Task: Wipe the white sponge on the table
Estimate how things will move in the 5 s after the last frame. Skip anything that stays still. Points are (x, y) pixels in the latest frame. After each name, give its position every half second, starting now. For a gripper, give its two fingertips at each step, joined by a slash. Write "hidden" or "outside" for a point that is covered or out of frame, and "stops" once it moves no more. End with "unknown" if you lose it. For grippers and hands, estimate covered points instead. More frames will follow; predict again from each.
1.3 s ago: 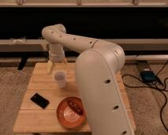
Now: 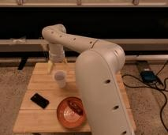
robot's right gripper: (50, 75)/(66, 68) (50, 75)/(66, 68) (50, 75)/(66, 68) (51, 76)/(66, 68) (58, 87)/(73, 77) (74, 98)/(90, 89) (88, 105)/(105, 98) (92, 104)/(108, 98) (96, 104)/(111, 98) (101, 103)/(109, 100) (106, 102)/(107, 102)

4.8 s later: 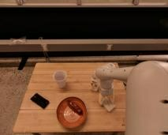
white sponge: (108, 104) (110, 102) (111, 97) (107, 93) (101, 92) (97, 94) (99, 98) (104, 100) (112, 96) (105, 90) (98, 91)
small white bottle: (95, 81) (95, 81) (95, 81) (93, 80) (90, 79) (87, 79) (88, 80) (88, 80) (88, 80) (88, 80) (84, 81)
robot's right gripper: (105, 102)/(108, 102) (108, 101)/(109, 100) (109, 94)/(110, 94) (106, 91)/(107, 91) (97, 90)/(98, 89) (94, 93)/(95, 93) (98, 97)/(99, 97) (103, 97)/(104, 97) (111, 92)/(112, 92) (103, 87)/(104, 87) (90, 87)/(91, 87)

